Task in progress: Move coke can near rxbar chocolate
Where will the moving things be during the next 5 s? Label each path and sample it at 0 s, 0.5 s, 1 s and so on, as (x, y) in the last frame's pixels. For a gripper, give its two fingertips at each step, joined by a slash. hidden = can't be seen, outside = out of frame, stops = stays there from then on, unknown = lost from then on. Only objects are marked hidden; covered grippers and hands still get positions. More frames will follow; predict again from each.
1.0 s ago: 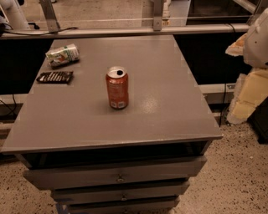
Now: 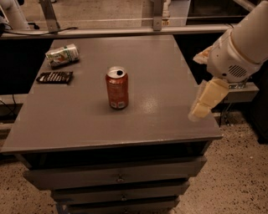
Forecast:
red coke can: (118, 88) (118, 88) (118, 88) (118, 88) (118, 88) (117, 89) (116, 83) (116, 76) (115, 77) (105, 75) (88, 71)
robot gripper with yellow fingers: (192, 118)/(195, 59) (163, 115)/(175, 64) (139, 114)/(157, 67) (121, 114)/(140, 68) (110, 111)/(129, 71) (104, 104)/(116, 76) (105, 92)/(112, 73) (105, 85)/(112, 67) (104, 85)/(111, 68) (95, 84)/(102, 66) (77, 79)/(85, 62)

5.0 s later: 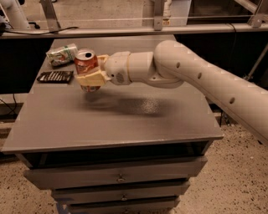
red coke can: (88, 71) (76, 66) (77, 58) (79, 60) (81, 62) stops
robot gripper with yellow fingers: (77, 79)/(85, 62) (66, 73)/(73, 58) (67, 66)/(74, 50) (69, 67)/(76, 52) (72, 69)/(78, 54) (73, 70)/(80, 56) (72, 71)/(80, 56) (71, 73)/(80, 56) (71, 82)/(84, 56) (88, 74)/(105, 42) (106, 66)/(126, 28)

